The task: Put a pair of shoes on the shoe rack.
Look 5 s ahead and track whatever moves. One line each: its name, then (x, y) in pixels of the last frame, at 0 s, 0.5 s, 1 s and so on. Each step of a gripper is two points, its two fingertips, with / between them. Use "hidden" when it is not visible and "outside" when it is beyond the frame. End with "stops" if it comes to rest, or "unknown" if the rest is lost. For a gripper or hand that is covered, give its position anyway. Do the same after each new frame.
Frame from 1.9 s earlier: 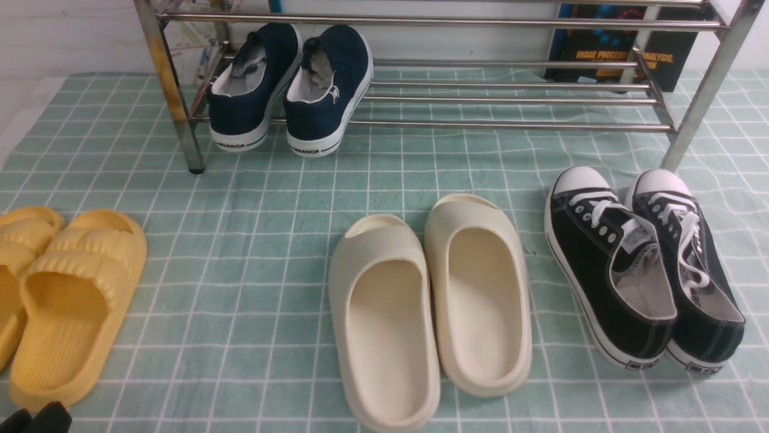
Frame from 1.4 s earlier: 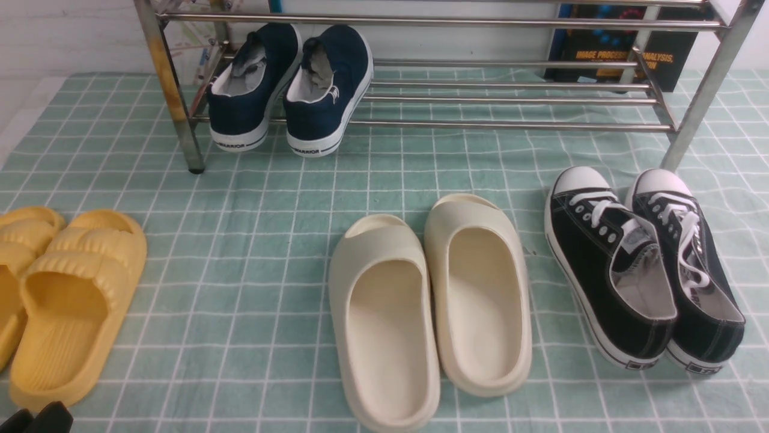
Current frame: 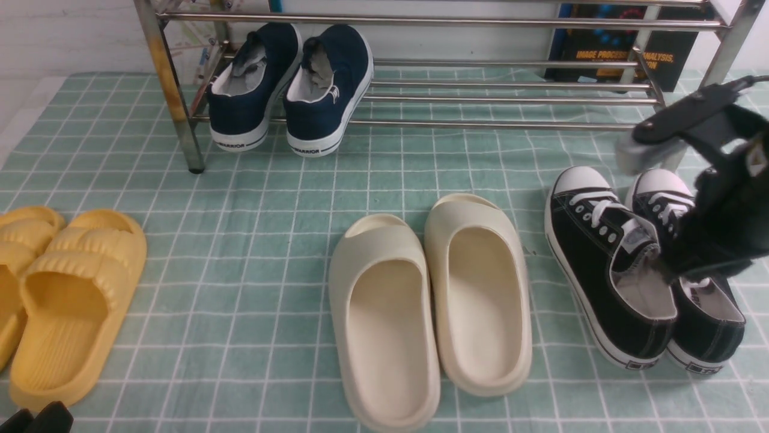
black canvas sneaker: (608, 267) (604, 223) (599, 179) (595, 135) (576, 117) (557, 99) (548, 89) stops
robot's right gripper: (688, 273)/(700, 265) (590, 309)/(635, 287) (607, 305)/(609, 304) (587, 171)/(589, 171) (566, 135)/(567, 135) (547, 122)/(548, 122) (537, 105)/(542, 103) (534, 96)/(562, 85) (608, 103)/(608, 102) (599, 165)/(599, 165) (564, 168)/(564, 168)

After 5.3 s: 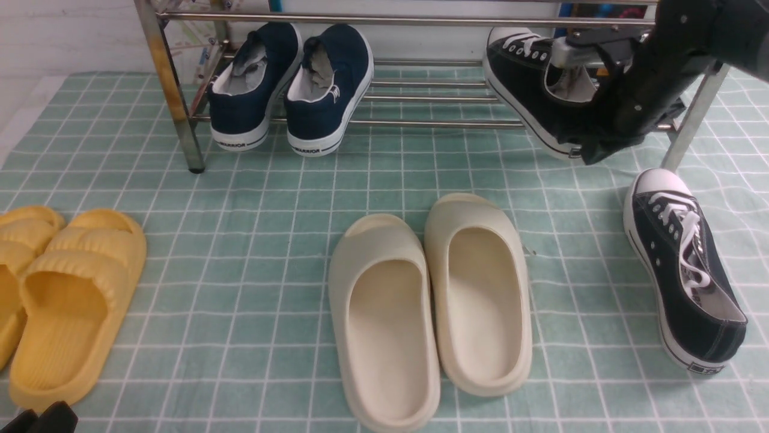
black canvas sneaker: (684, 271) (684, 271) (684, 271) (684, 271) (684, 267) (683, 248) (683, 229) (664, 121) (626, 95) (611, 94) (608, 84)
robot's right gripper: (582, 159)/(583, 159) (595, 148)/(596, 147) (582, 140)/(583, 140) (634, 149)/(672, 142) (685, 319)/(732, 310) (651, 321)/(685, 312) (683, 304)/(685, 304) (660, 168)/(663, 168) (611, 124)/(613, 123) (592, 120)/(594, 119) (588, 109)/(611, 101)

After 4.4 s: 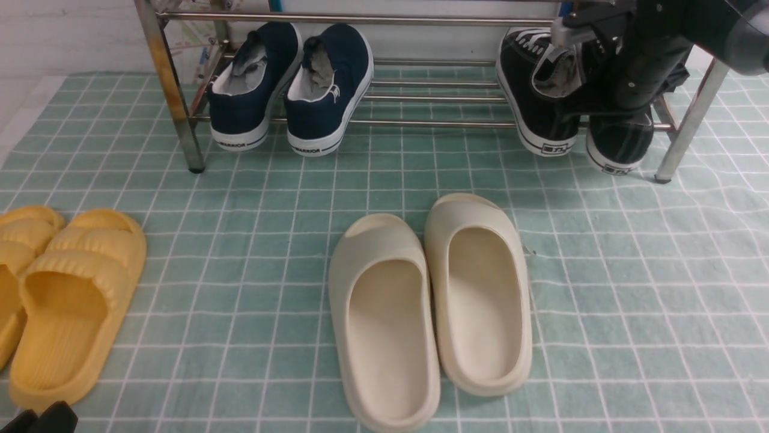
black canvas sneaker: (613, 97) (608, 84) (607, 83) (607, 82) (606, 80) (605, 78) (610, 80) (613, 81) (613, 81) (614, 83) (620, 97)
robot's right gripper: (595, 127)/(597, 126) (587, 109)/(604, 104) (628, 91)/(666, 77) (649, 119)/(652, 118) (608, 177)/(608, 177) (639, 120)/(640, 120) (638, 132)/(639, 131) (648, 106)/(650, 106) (657, 90)/(672, 90) (619, 104)/(650, 108) (650, 107)/(652, 107)

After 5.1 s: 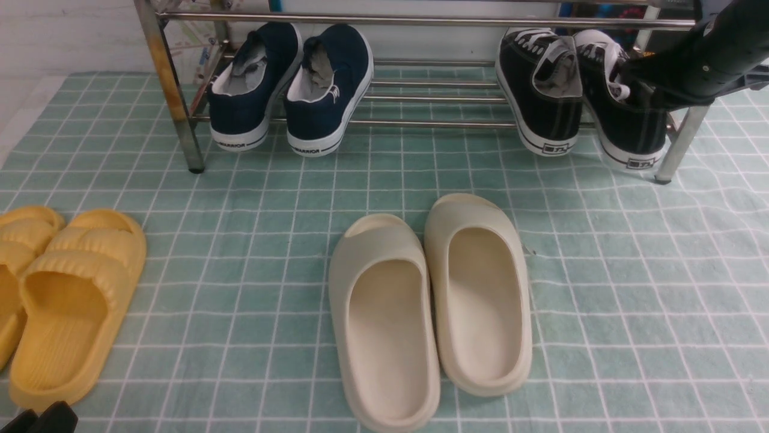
robot's right gripper: (651, 105)/(653, 105) (634, 99)/(638, 99) (620, 82)/(656, 86) (723, 68)/(741, 66) outside outside outside outside outside outside outside

